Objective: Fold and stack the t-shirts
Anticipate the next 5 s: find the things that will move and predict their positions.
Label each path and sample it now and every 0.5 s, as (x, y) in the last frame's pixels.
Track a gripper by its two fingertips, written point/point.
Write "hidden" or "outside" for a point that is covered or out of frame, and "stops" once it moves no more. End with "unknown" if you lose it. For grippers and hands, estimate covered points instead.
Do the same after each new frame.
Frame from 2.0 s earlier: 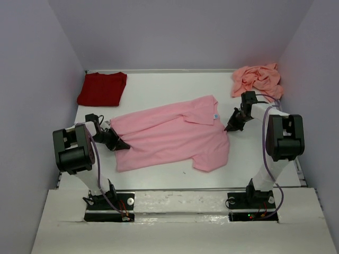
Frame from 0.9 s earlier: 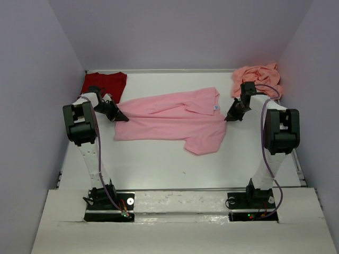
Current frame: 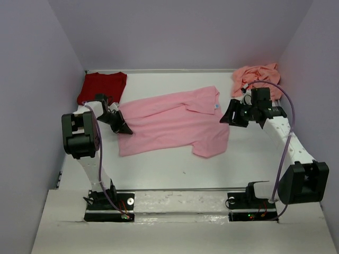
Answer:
pink t-shirt: (176, 123) (176, 123) (176, 123) (176, 123) (176, 123) (176, 123) (175, 124) (173, 125) (171, 128) stops
robot's right gripper: (220, 121)/(228, 124) (208, 138)/(218, 135) (203, 152)/(212, 143) (202, 161)/(208, 150) (204, 164)/(209, 155) (205, 157)/(209, 152) (206, 152)/(206, 152) (202, 158)/(202, 158) (196, 160)/(196, 160) (195, 158)/(195, 158) (198, 150)/(198, 150)

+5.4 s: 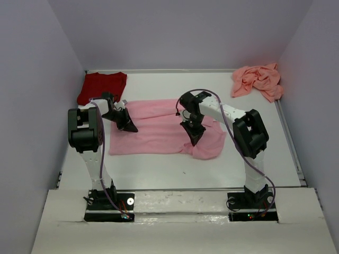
robot's left gripper: (138, 131)/(138, 131) (138, 130)/(138, 130) (138, 130)/(138, 130) (137, 131)/(137, 131) (137, 131)/(137, 131) (135, 127)/(137, 126) (134, 123)/(136, 121) (134, 127)/(136, 126) stops
robot's right gripper: (194, 145)/(194, 145) (186, 142)/(200, 136) (194, 129)/(212, 127) (190, 157)/(204, 155) (197, 161)/(209, 159) (194, 158)/(205, 156) (193, 157)/(202, 155) (194, 158)/(203, 156) (194, 153)/(200, 151) (198, 153)/(198, 153) (205, 142)/(205, 142)

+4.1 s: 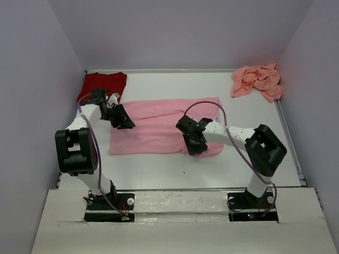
robot's left gripper: (133, 127)/(135, 125) (132, 127)/(134, 125) (132, 127)/(134, 126) (130, 130)/(132, 128) (119, 140)/(121, 139) (119, 153)/(121, 151) (117, 156)/(118, 154) (116, 154)/(118, 152) (118, 155)/(120, 153) (122, 155)/(124, 153) (125, 153)/(125, 153)
robot's right gripper: (194, 154)/(200, 152) (198, 153)/(198, 153) (206, 140)/(206, 140) (206, 135)/(206, 135) (208, 129)/(208, 129) (207, 123)/(207, 123) (206, 122)/(206, 122) stops

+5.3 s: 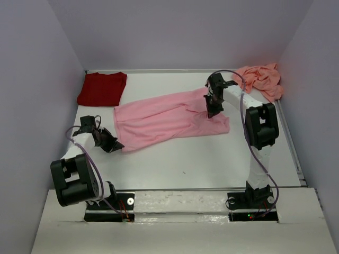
pink t-shirt: (168, 119) (171, 116) (171, 113) (171, 111) (171, 111) (170, 110) stops
robot's left gripper: (123, 146)/(123, 146) (122, 141)/(122, 141) (121, 132)/(121, 132) (120, 127)/(120, 127) (119, 122)/(119, 122) (117, 114)/(117, 114) (116, 113)/(116, 113) (116, 111)/(116, 111) (115, 107)/(115, 107) (116, 103)/(116, 103) (112, 109)/(120, 98)
robot's right gripper: (210, 117)/(210, 117) (215, 113)/(215, 113) (218, 106)/(218, 106) (217, 96)/(217, 96) (214, 96)/(214, 96) (213, 96)/(213, 96) (213, 97)/(213, 97) (206, 97)/(219, 96) (207, 100)/(220, 101) (207, 110)/(220, 113) (205, 113)/(216, 117)

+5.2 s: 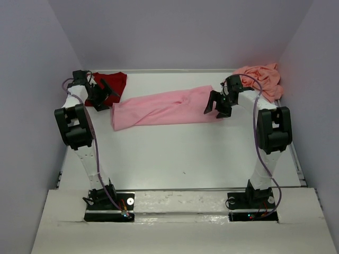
robot's left gripper: (109, 107)/(119, 96) (111, 119)/(121, 107) (111, 129)/(121, 118) (109, 130)/(120, 119) (110, 132)/(121, 121) (113, 128)/(119, 122) (114, 128)/(119, 123) (117, 126)/(117, 125) (114, 122)/(115, 122) (114, 123)/(115, 122) (115, 120)/(120, 115)
robot's right gripper: (205, 113)/(216, 117) (212, 109)/(223, 113) (212, 109)/(223, 114) (216, 111)/(218, 112) (216, 115)/(217, 116) (216, 116)/(216, 116) (216, 116)/(216, 116) (216, 116)/(216, 116) (220, 115)/(220, 115) (224, 114)/(224, 114) (225, 114)/(225, 114)

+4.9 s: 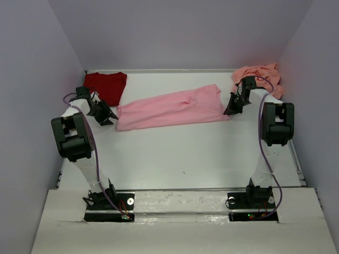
robot's left gripper: (113, 123)/(118, 118) (116, 111)/(121, 106) (122, 108)/(127, 104) (123, 108)/(128, 103) (122, 108)/(127, 104) (123, 110)/(127, 105) (124, 113)/(128, 108) (124, 113)/(128, 108) (124, 113)/(128, 108) (124, 112)/(128, 109) (127, 111)/(127, 111)
robot's right gripper: (225, 114)/(225, 114) (224, 114)/(224, 114) (224, 114)/(224, 114) (221, 110)/(228, 113) (222, 106)/(229, 109) (220, 102)/(227, 105) (220, 100)/(224, 102) (220, 100)/(223, 102) (221, 104)/(221, 104) stops

